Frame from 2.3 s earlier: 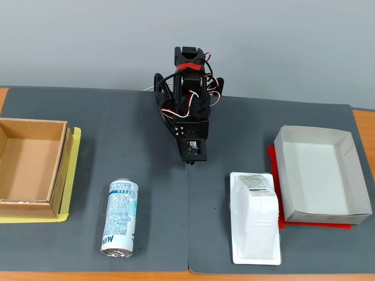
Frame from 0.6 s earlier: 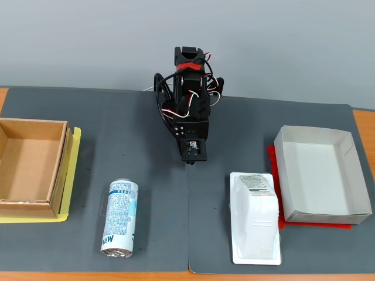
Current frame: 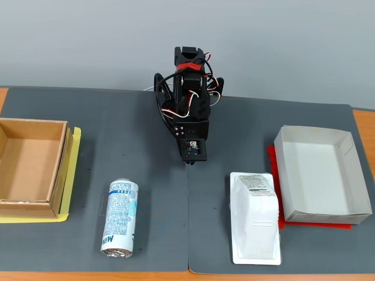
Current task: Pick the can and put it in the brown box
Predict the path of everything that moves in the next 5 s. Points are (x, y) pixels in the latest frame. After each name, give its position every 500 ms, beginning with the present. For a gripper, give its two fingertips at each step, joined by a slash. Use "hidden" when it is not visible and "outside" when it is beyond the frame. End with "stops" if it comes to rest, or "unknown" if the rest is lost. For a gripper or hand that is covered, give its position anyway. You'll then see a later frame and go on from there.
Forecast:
black robot gripper: (190, 164)/(193, 164) (190, 164)/(193, 164) (191, 163)/(195, 163) (171, 165)/(175, 166) (138, 173)/(142, 174) (117, 181)/(131, 183) (103, 187)/(133, 192) (92, 194)/(135, 201) (94, 202)/(137, 207) (96, 210)/(139, 214) (97, 213)/(139, 217)

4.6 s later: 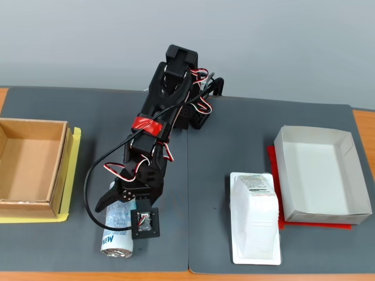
white and blue drink can: (120, 218) (120, 218) (120, 218) (120, 218) (121, 218) (122, 218) (106, 204) (80, 181) (53, 160) (22, 151) (12, 152)
black robot gripper: (97, 211)/(139, 215) (97, 214)/(139, 217) (95, 215)/(137, 219) (94, 216)/(135, 220) (99, 217)/(135, 220) (104, 218)/(135, 221) (90, 204)/(120, 207) (63, 179)/(94, 185) (35, 156)/(66, 165) (10, 143)/(34, 157) (8, 142)/(27, 156)

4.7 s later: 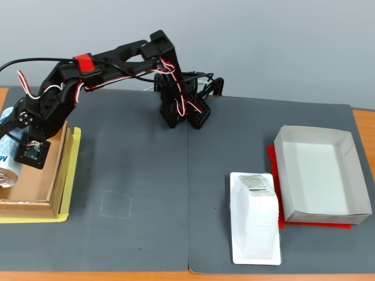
white and blue drink can: (10, 148) (13, 155) (15, 162) (19, 168) (27, 168) (25, 167) (22, 167) stops
black robot gripper: (0, 138)/(22, 153) (14, 146)/(30, 157) (28, 154)/(38, 161) (51, 161)/(57, 165) (114, 163)/(119, 166) (168, 163)/(173, 165) (188, 169)/(192, 170) (191, 168)/(195, 169) (191, 164)/(195, 164) stops

